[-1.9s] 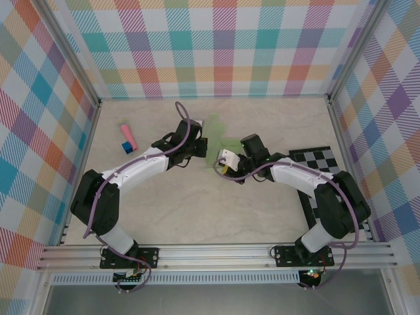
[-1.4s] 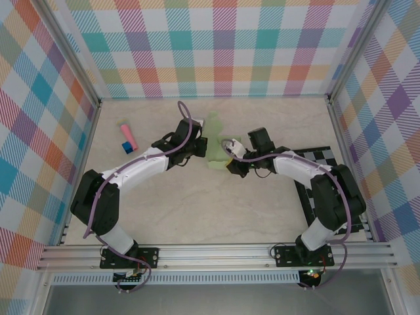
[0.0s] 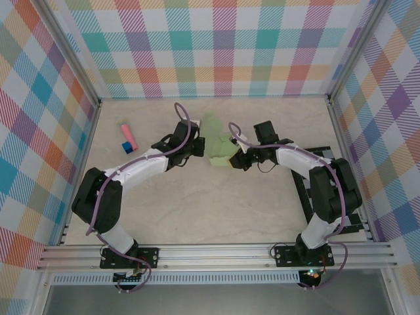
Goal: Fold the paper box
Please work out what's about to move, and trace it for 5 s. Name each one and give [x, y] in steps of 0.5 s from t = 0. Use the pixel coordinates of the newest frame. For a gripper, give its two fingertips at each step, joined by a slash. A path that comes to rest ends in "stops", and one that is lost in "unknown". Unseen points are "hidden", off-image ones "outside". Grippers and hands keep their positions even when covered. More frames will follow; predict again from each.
light green paper box: [219, 141] [219, 142] [220, 142] [220, 140] [220, 139] [222, 136] [227, 136] [232, 145] [233, 143] [232, 141] [228, 141]
robot's left gripper: [200, 143]/[200, 143] [198, 143]/[198, 143] [199, 144]/[200, 144] [198, 142]/[199, 142] [197, 141]/[198, 141] [200, 138]/[201, 138] [209, 136]/[209, 136] [216, 139]/[217, 139] [216, 136]/[217, 136] [215, 134]/[216, 134] [213, 133]/[214, 133]
robot's right gripper: [229, 162]/[230, 161] [229, 161]/[230, 160] [229, 159]/[230, 159] [231, 155]/[231, 155] [233, 155]/[233, 155] [232, 148]/[233, 147] [235, 150]/[237, 150] [239, 154]/[244, 153] [235, 165]/[240, 152] [229, 186]/[225, 170] [228, 169]/[225, 160]

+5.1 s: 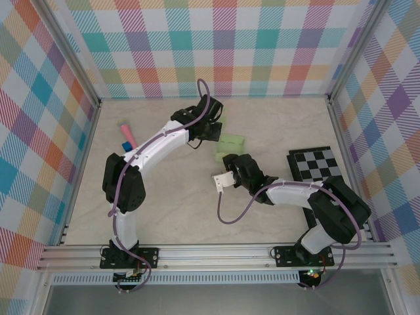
light green paper box: [228, 141] [229, 142] [229, 141] [233, 141] [233, 141] [233, 141] [233, 142] [231, 143] [230, 143] [232, 143] [236, 142]
robot's left gripper: [213, 133]/[213, 133] [212, 133]/[213, 133] [216, 134]/[217, 134] [220, 135]/[220, 135] [220, 137]/[221, 137] [219, 140]/[219, 140] [218, 143]/[219, 143] [207, 144]/[219, 146] [174, 119]/[191, 120] [170, 144]/[186, 141] [173, 145]/[189, 143]
robot's right gripper: [228, 168]/[225, 159] [233, 165]/[232, 156] [231, 169]/[230, 157] [233, 169]/[234, 158] [233, 170]/[234, 162] [233, 172]/[236, 166] [235, 177]/[237, 173] [234, 177]/[236, 175] [234, 176]/[235, 175] [235, 179]/[236, 177] [229, 170]/[235, 164]

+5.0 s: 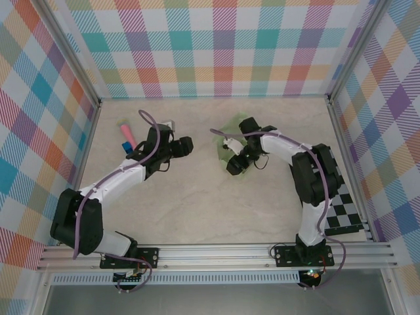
light green paper box: [236, 142] [236, 143] [236, 141] [236, 140] [237, 140] [237, 138] [236, 138] [236, 135] stops
robot's left gripper: [173, 145]/[188, 142] [178, 149]/[192, 146] [179, 163]/[193, 161] [189, 149]/[203, 147] [200, 140]/[214, 140] [206, 133]/[221, 134] [210, 131]/[224, 133] [215, 135]/[222, 137] [216, 137]/[218, 137] [220, 135]/[220, 135] [220, 136]/[220, 136]
robot's right gripper: [229, 172]/[235, 166] [229, 158]/[239, 149] [231, 172]/[239, 161] [229, 183]/[232, 166] [233, 175]/[238, 160] [238, 166]/[243, 157] [236, 169]/[241, 156] [237, 169]/[243, 156] [237, 159]/[245, 148] stops

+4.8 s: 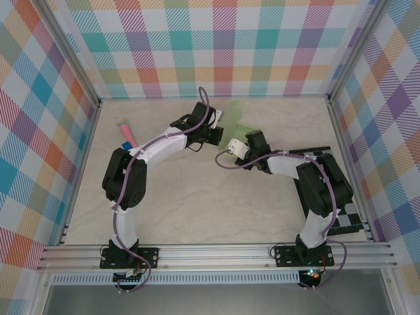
light green paper box: [236, 132] [235, 133] [233, 133] [234, 134] [234, 133] [235, 132] [237, 132] [237, 132] [247, 119] [244, 113] [240, 111]
robot's left gripper: [220, 136]/[220, 136] [220, 137]/[220, 137] [220, 139]/[220, 139] [221, 139]/[221, 140] [222, 139]/[222, 139] [223, 139]/[224, 140] [220, 139]/[228, 139] [197, 123]/[209, 120] [192, 150]/[203, 143] [213, 141]/[222, 132] [218, 135]/[224, 128]
robot's right gripper: [238, 159]/[242, 151] [236, 158]/[242, 147] [234, 157]/[239, 144] [234, 155]/[237, 146] [235, 160]/[237, 153] [237, 160]/[238, 159] [239, 160]/[239, 159] [237, 159]/[237, 158] [235, 145]/[236, 145] [223, 135]/[224, 134] [220, 136]/[221, 135]

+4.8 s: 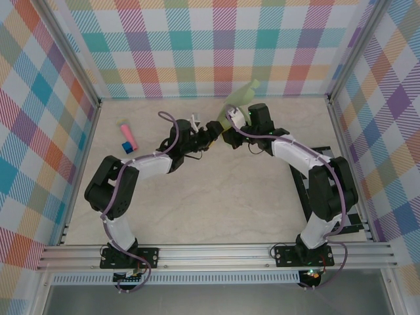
light green paper box: [241, 111] [240, 111] [236, 109] [236, 104] [243, 106] [243, 108] [241, 104] [241, 101] [241, 100] [235, 82] [226, 70]
robot's left gripper: [216, 137]/[224, 127] [220, 132]/[224, 128] [218, 131]/[222, 127] [215, 117]/[219, 114] [221, 109]/[224, 111] [221, 112]/[225, 114] [221, 109]/[224, 110] [219, 107]/[223, 107] [220, 106]/[224, 107] [215, 98]/[219, 96] [211, 92]/[213, 87]
robot's right gripper: [221, 135]/[221, 134] [221, 136]/[221, 136] [219, 139]/[225, 134] [237, 136]/[249, 129] [228, 148]/[237, 135] [222, 133]/[228, 126] [220, 124]/[225, 120] [219, 120]/[220, 119] [216, 126]/[225, 118] [245, 124]/[255, 127] [235, 99]/[235, 110]

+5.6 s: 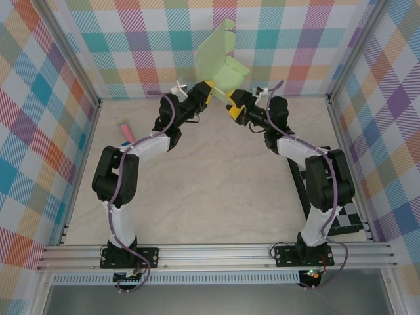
light green paper box: [221, 64] [223, 64] [221, 62] [224, 71] [224, 105] [232, 137] [231, 142] [231, 146] stops
robot's left gripper: [213, 90]/[213, 85] [216, 91]/[217, 86] [216, 91]/[216, 86] [214, 91]/[215, 86] [207, 128]/[210, 123] [209, 149]/[214, 145] [201, 150]/[211, 146] [190, 129]/[201, 130] [198, 125]/[208, 126] [198, 147]/[209, 150] [209, 137]/[214, 140]
robot's right gripper: [227, 95]/[227, 106] [223, 90]/[223, 99] [221, 91]/[222, 97] [225, 95]/[227, 106] [252, 114]/[265, 120] [260, 130]/[278, 132] [271, 120]/[290, 121] [256, 128]/[272, 121] [250, 128]/[259, 120] [254, 149]/[266, 143] [252, 138]/[257, 134]

